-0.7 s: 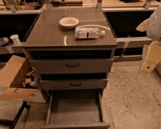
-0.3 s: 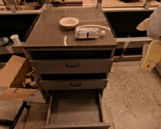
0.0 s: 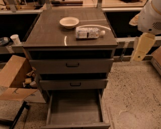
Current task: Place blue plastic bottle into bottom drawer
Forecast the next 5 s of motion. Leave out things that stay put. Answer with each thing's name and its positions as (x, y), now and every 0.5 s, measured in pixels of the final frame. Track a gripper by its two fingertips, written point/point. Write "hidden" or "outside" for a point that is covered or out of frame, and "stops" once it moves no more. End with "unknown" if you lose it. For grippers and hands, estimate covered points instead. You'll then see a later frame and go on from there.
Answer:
clear plastic bottle with label: (89, 33) (89, 33) (89, 33) (89, 33) (89, 33) (89, 33) (89, 34) (89, 35) (89, 36) (91, 37) (94, 40)
robot gripper with yellow fingers: (135, 62)/(130, 23) (119, 56)/(115, 24) (114, 54)/(110, 24) (108, 50)/(105, 23) (101, 47)/(98, 22) (93, 45)/(90, 22) (88, 44)/(86, 24) (85, 43)/(84, 28) (83, 42)/(81, 32) (84, 42)/(83, 31) (86, 44)/(87, 32)

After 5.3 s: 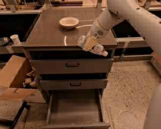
clear plastic bottle with label: (92, 46) (93, 50) (94, 61) (96, 74) (96, 80) (95, 82) (96, 89) (97, 95) (97, 99) (96, 100) (94, 102)
robot gripper with yellow fingers: (85, 50)/(86, 38) (85, 54)/(86, 42) (86, 64)/(88, 52) (88, 75)/(90, 65) (88, 81)/(91, 71) (87, 84)/(90, 74) (89, 90)/(91, 81) (90, 96)/(93, 87) (91, 99)/(94, 91) (90, 100)/(93, 92) (88, 102)/(91, 95)

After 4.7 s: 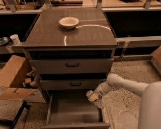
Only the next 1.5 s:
clear plastic bottle with label: (96, 100) (93, 103) (91, 106) (89, 108)
robot gripper with yellow fingers: (90, 100)/(92, 93) (88, 102)/(91, 96) (86, 104)/(89, 98) (85, 106)/(88, 100)

